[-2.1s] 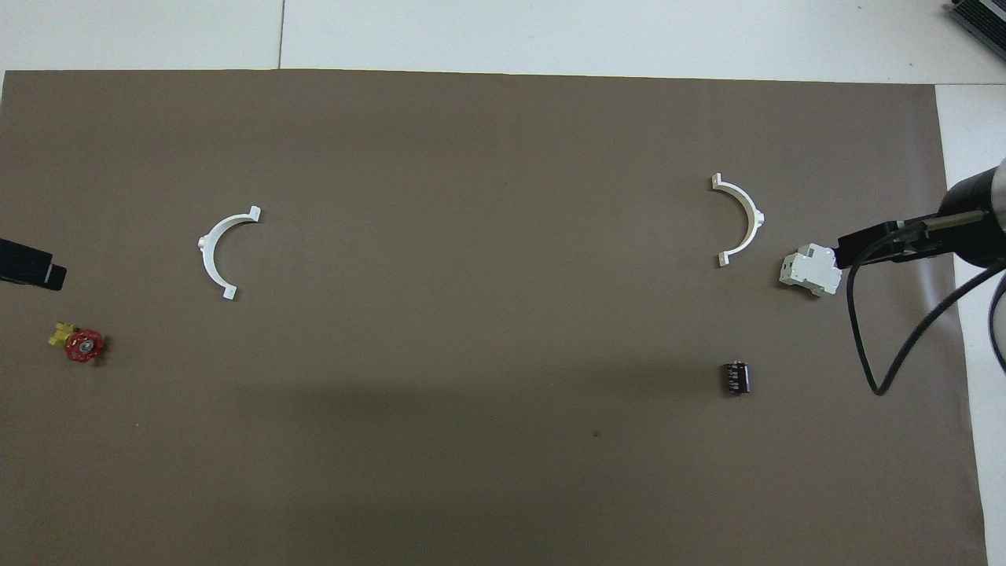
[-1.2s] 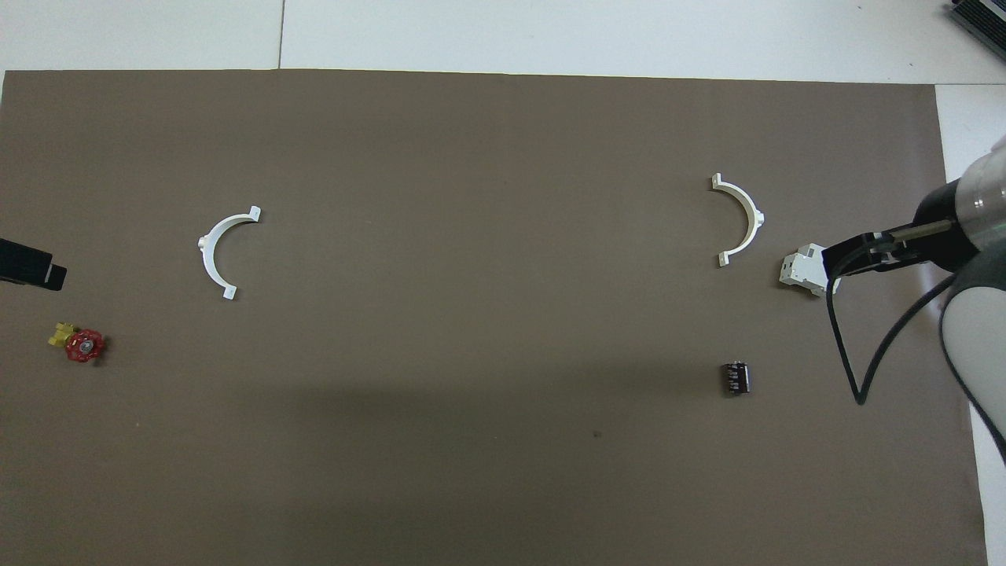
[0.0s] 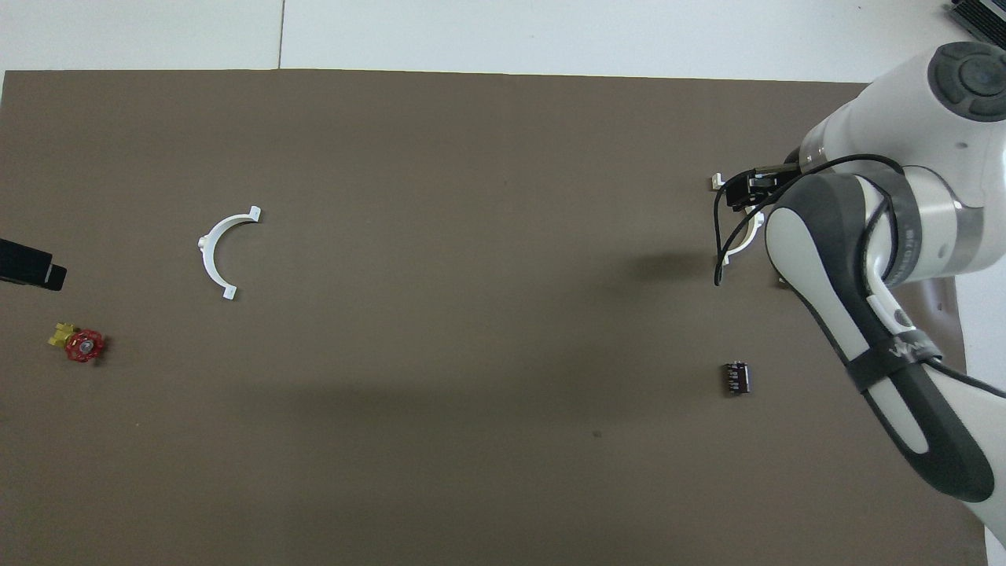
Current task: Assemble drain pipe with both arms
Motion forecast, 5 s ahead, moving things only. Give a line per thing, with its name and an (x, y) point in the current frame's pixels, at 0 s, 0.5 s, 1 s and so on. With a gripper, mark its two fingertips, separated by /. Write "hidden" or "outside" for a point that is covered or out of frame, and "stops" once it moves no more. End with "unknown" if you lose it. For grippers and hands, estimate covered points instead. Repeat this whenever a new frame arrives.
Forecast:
white half-ring pipe clamp: (739, 220) (739, 220) (739, 220) (739, 220) (739, 220) (736, 219) (725, 222) (652, 231) (560, 236) (499, 248) (475, 262)
robot's right gripper: (797, 201)/(736, 203) (777, 205)/(728, 203) (771, 216)/(730, 210) (771, 222)/(733, 216) (767, 228)/(738, 223) (756, 228)/(740, 224) (746, 231)/(734, 228) (671, 243)/(660, 240) (585, 243)/(573, 241) (510, 255)/(498, 253) (494, 275)/(483, 273)

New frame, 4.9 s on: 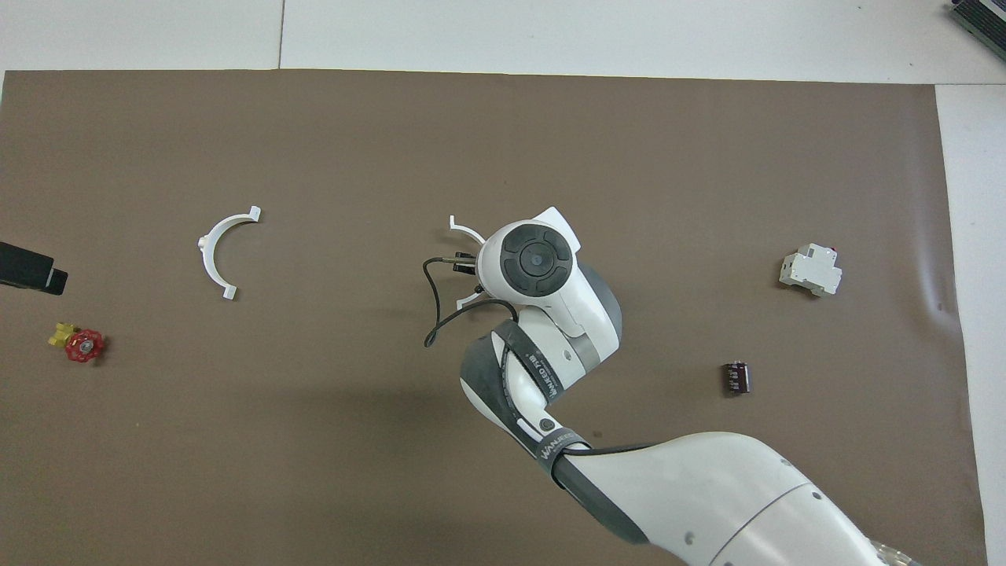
white half-ring pipe clamp: (228, 252) (228, 252) (228, 252) (228, 252) (228, 252) (228, 252) (227, 247) (257, 230) (341, 237) (404, 242) (420, 247)
robot's left gripper: (51, 282)/outside (96, 264)/(12, 255) (164, 234)/(94, 226) (211, 211)/(152, 204) (219, 231)/(173, 225) (223, 239)/(179, 233) (210, 243)/(197, 242) (235, 224)/(222, 223) (331, 229)/(318, 229) (389, 237)/(377, 237) (408, 244)/(396, 243)
robot's right gripper: (499, 269)/(487, 267) (495, 272)/(484, 269) (506, 270)/(485, 264) (516, 270)/(473, 258) (561, 244)/(507, 232) (680, 221)/(616, 213) (782, 232)/(709, 227) (852, 276)/(773, 276) (905, 285)/(823, 286) (907, 286)/(825, 286) (906, 277)/(824, 278)

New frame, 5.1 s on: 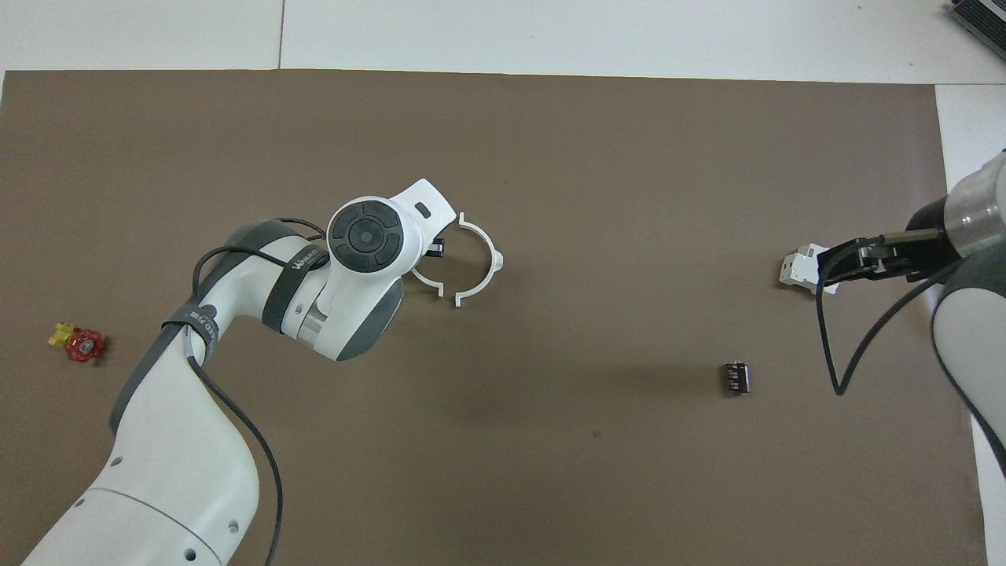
robot's left gripper: (408, 244)/(396, 243) (409, 239)/(397, 238) (419, 245)/(407, 244) (420, 246)/(408, 245) (421, 247)/(409, 246) (422, 249)/(410, 247) (422, 251)/(410, 249) (422, 253)/(410, 251) (422, 253)/(410, 251) (427, 256)/(410, 253) (447, 262)/(394, 255)
robot's right gripper: (907, 273)/(825, 276) (911, 270)/(830, 274) (928, 264)/(843, 268) (947, 286)/(859, 291) (954, 287)/(866, 291) stops

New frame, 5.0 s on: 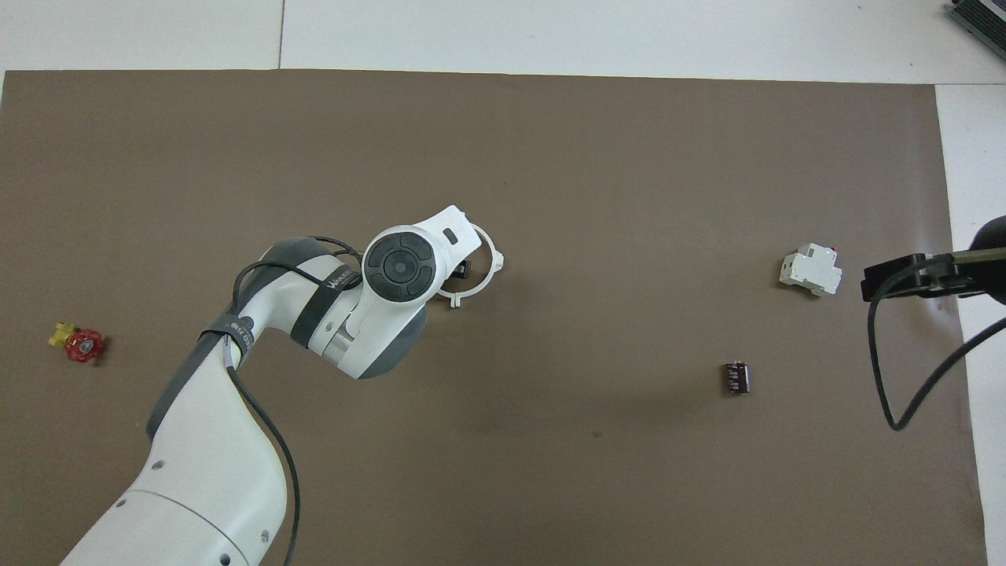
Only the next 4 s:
robot's left gripper: (447, 262)/(394, 255) (428, 249)/(372, 244) (412, 277)/(356, 279) (420, 283)/(366, 289) (420, 282)/(366, 288) (377, 281)/(317, 282) (239, 260)/(165, 254) (91, 243)/outside (68, 265)/outside

